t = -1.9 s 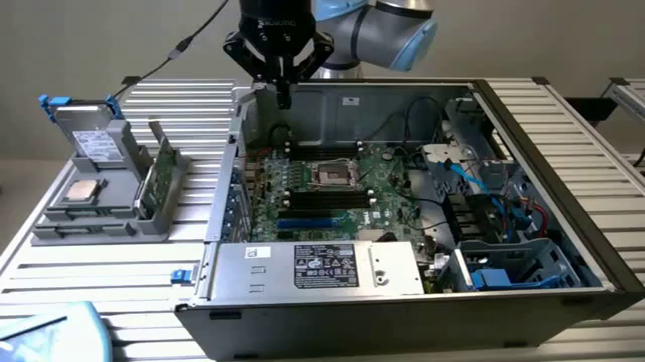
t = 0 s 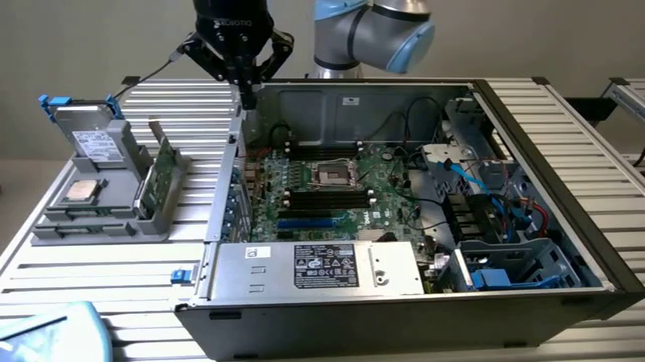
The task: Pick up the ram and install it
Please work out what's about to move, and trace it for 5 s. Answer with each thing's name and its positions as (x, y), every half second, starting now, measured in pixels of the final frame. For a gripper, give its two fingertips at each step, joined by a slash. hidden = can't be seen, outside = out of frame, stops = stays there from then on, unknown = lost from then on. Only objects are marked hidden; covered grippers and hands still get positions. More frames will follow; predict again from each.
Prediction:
gripper: (253, 104)/(253, 104) (236, 104)/(236, 104) (216, 104)/(215, 104) (199, 105)/(198, 105) (182, 107)/(182, 107) (166, 110)/(165, 110) (150, 114)/(149, 114) (134, 118)/(133, 118) (119, 124)/(119, 124) (112, 132)/(112, 132) (105, 138)/(104, 138)

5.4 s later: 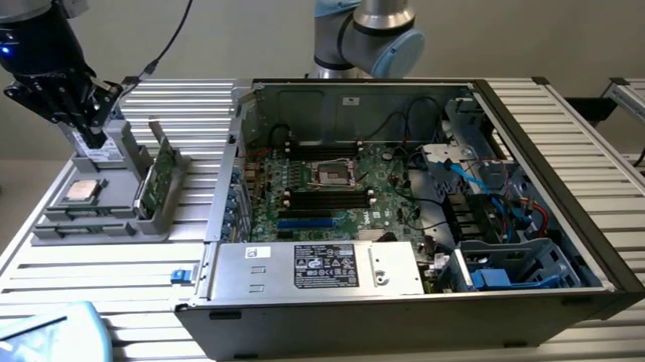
gripper: (98, 143)/(98, 143) (90, 148)/(89, 148) (82, 154)/(81, 154) (75, 159)/(74, 159) (68, 164)/(68, 164) (62, 171)/(61, 170) (55, 174)/(55, 174) stops

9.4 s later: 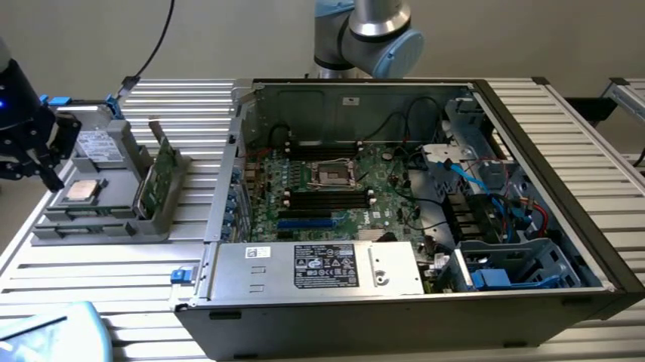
gripper: (56, 185)/(55, 186) (56, 187)/(55, 187) (56, 188)/(55, 189) (56, 190)/(56, 190) (58, 192)/(58, 192) (61, 193)/(61, 194) (63, 195)/(62, 195) stops

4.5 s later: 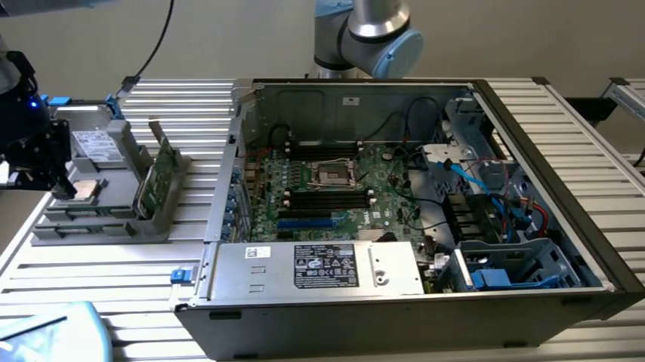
gripper: (67, 195)/(67, 195) (67, 195)/(67, 195) (68, 193)/(66, 197) (69, 191)/(65, 199) (71, 188)/(63, 202) (74, 190)/(65, 206) (77, 194)/(68, 210) (79, 198)/(71, 214) (81, 202)/(73, 218) (82, 207)/(75, 222) (83, 210)/(77, 226)

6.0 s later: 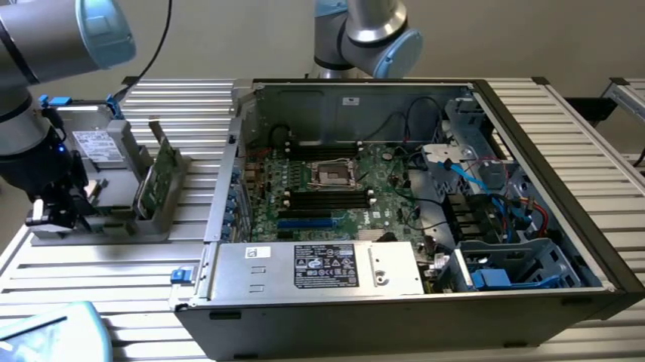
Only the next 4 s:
gripper: (87, 214)/(83, 230) (88, 217)/(84, 232) (89, 218)/(85, 234) (91, 221)/(87, 237) (92, 222)/(87, 238) (93, 222)/(87, 238) (93, 222)/(87, 238) (93, 223)/(88, 237) (91, 228)/(90, 232)

